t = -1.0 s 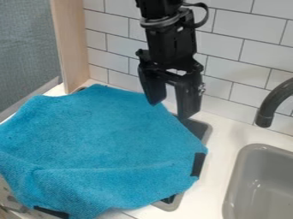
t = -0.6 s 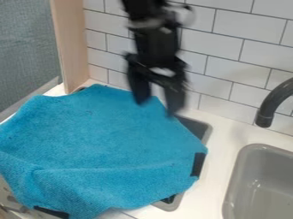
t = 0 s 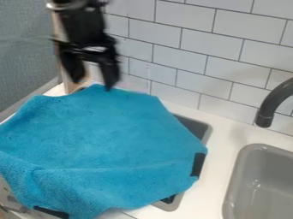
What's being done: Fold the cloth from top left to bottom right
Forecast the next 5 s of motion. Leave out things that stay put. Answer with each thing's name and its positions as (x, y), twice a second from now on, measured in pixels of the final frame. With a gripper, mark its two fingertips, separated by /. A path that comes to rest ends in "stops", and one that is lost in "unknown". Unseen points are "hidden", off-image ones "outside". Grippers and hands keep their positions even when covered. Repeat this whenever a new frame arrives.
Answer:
blue cloth: (95, 148) (95, 148) (95, 148) (95, 148) (94, 148) (92, 147) (91, 147) (93, 147) (103, 150) (110, 157) (114, 160)
black robot gripper: (78, 81)/(109, 90) (28, 92)/(61, 97) (15, 104)/(44, 109) (3, 116)/(28, 121) (1, 123)/(20, 127) (3, 127)/(15, 131) (5, 132)/(11, 134) (28, 121)/(35, 124) (69, 102)/(76, 105) (103, 124)/(110, 128) (124, 139)/(131, 143)

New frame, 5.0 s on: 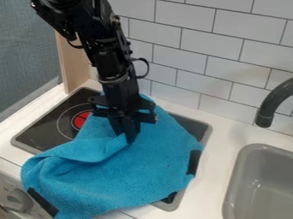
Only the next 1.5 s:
black robot gripper: (124, 139)/(131, 143) (112, 137)/(139, 146) (109, 131)/(144, 139) (111, 109)/(145, 114)

